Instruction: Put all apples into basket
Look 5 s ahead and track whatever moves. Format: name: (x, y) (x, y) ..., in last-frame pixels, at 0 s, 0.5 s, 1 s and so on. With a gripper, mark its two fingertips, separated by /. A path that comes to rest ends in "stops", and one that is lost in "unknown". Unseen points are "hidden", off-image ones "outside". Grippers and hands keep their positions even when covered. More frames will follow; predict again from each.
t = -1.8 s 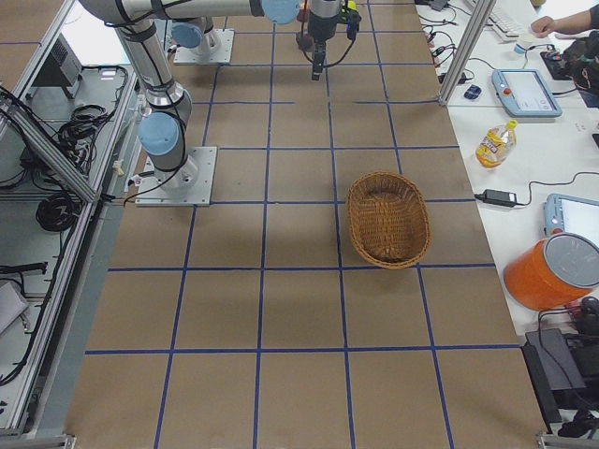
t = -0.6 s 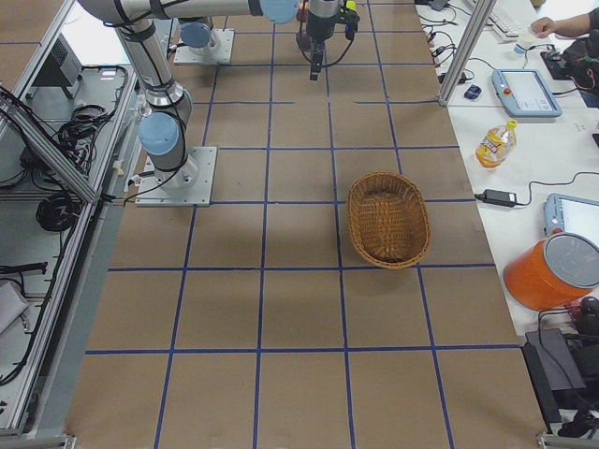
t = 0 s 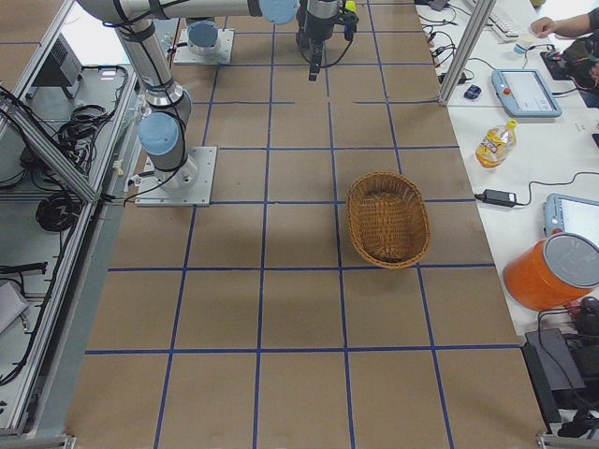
dark purple-red apple: (306, 41) hidden hidden hidden hidden (322, 91) (324, 94) stops
robot's left gripper: (304, 20)/(302, 31) (304, 31)/(302, 41) (308, 33)/(306, 43) (317, 37)/(318, 47) (323, 65)/(328, 73) (319, 86)/(325, 95) (327, 76)/(333, 86) (328, 32)/(331, 43) outside/(321, 7) outside/(308, 2) (307, 2)/(302, 12)
robot's right gripper: (313, 61)/(312, 80) (313, 61)/(312, 80) (313, 61)/(312, 80) (313, 61)/(312, 80) (315, 61)/(314, 81) (316, 69)/(315, 89) (325, 81)/(325, 100) (323, 75)/(326, 93) (322, 70)/(329, 86) (321, 75)/(329, 90) (321, 81)/(329, 97)

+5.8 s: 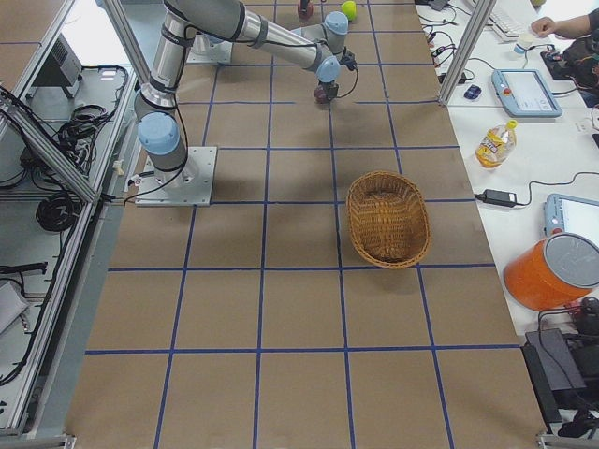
dark purple-red apple: (325, 95) (346, 112) (366, 129) (376, 164) (383, 202) (389, 240) (389, 244) (388, 248) stops
red-yellow apple: (305, 12) (313, 30) (321, 48) (327, 65) (332, 81) (337, 97) (337, 97) (337, 97) hidden hidden (337, 97)
robot's left gripper: (308, 6)/(305, 14) (312, 13)/(310, 23) (321, 43)/(325, 52) (324, 75)/(329, 85) (326, 84)/(332, 93) (333, 74)/(341, 84) (337, 37)/(340, 48) outside/(334, 9) outside outside/(342, 4) (350, 3)/(348, 13)
robot's right gripper: (321, 86)/(328, 100) (337, 83)/(342, 98) (369, 114)/(368, 132) (385, 174)/(384, 195) (390, 218)/(391, 239) (391, 232)/(392, 252) (390, 240)/(391, 260) (390, 234)/(391, 257) (383, 173)/(384, 196) (368, 96)/(367, 116) (350, 76)/(347, 94)

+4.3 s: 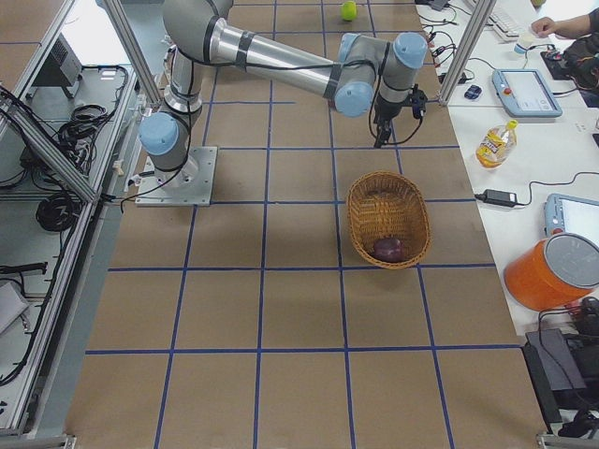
red-yellow apple: hidden hidden (337, 97) (337, 97) (339, 97) (350, 96) (364, 104) (383, 147) (396, 181) (392, 198) (388, 214)
green apple: (348, 10) (348, 10) (348, 10) (348, 10) (348, 10) (348, 8) (346, 11) (341, 30) (336, 48) (333, 67) (329, 86)
robot's left gripper: outside (349, 1)/(347, 10) (351, 4)/(348, 14) (350, 5)/(348, 15) (351, 2)/(349, 12) (351, 1)/(349, 11) (352, 2)/(349, 11) (347, 13)/(347, 22) (336, 48)/(341, 59) (322, 76)/(329, 88) (323, 83)/(331, 94)
robot's right gripper: (376, 125)/(377, 147) (356, 79)/(354, 98) (345, 78)/(343, 95) (341, 84)/(339, 100) (338, 88)/(335, 103) (340, 87)/(338, 100) (367, 87)/(365, 103) (392, 126)/(393, 143) (397, 182)/(401, 200) (394, 214)/(399, 233) (387, 214)/(391, 233)

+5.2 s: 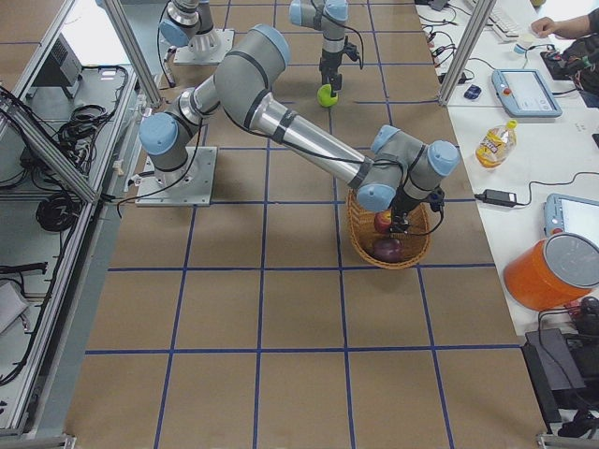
green apple: (328, 95) (328, 95) (328, 95) (328, 95) (328, 95) (328, 95) (327, 95) (327, 93) (327, 91) (346, 86) (371, 112)
robot's left gripper: (325, 83)/(333, 95) (327, 68)/(335, 80) (319, 27)/(325, 39) outside/(318, 8) outside/(316, 0) outside stops
robot's right gripper: (385, 211)/(389, 231) (385, 198)/(390, 222) (382, 124)/(387, 147) (358, 70)/(364, 89) (338, 68)/(343, 86) (330, 72)/(333, 89) (327, 81)/(329, 97) (324, 82)/(327, 99) (325, 82)/(327, 98) (341, 75)/(343, 91) (378, 97)/(375, 115)

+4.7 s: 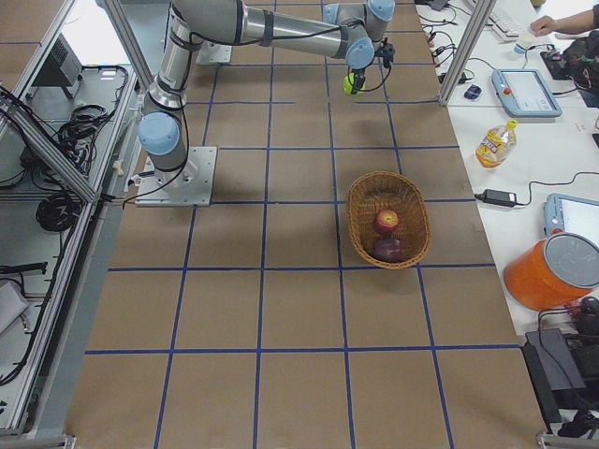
green apple: (353, 84) (381, 128) (389, 166) (388, 188) (381, 194) (375, 200) stops
robot's right gripper: (355, 76)/(354, 93) (383, 118)/(382, 136) (389, 165)/(390, 185) (388, 180)/(390, 200) (382, 178)/(383, 200) (375, 151)/(376, 174) (355, 97)/(357, 119) (335, 66)/(334, 85) (327, 58)/(326, 76) (324, 62)/(324, 80) (320, 67)/(319, 85)

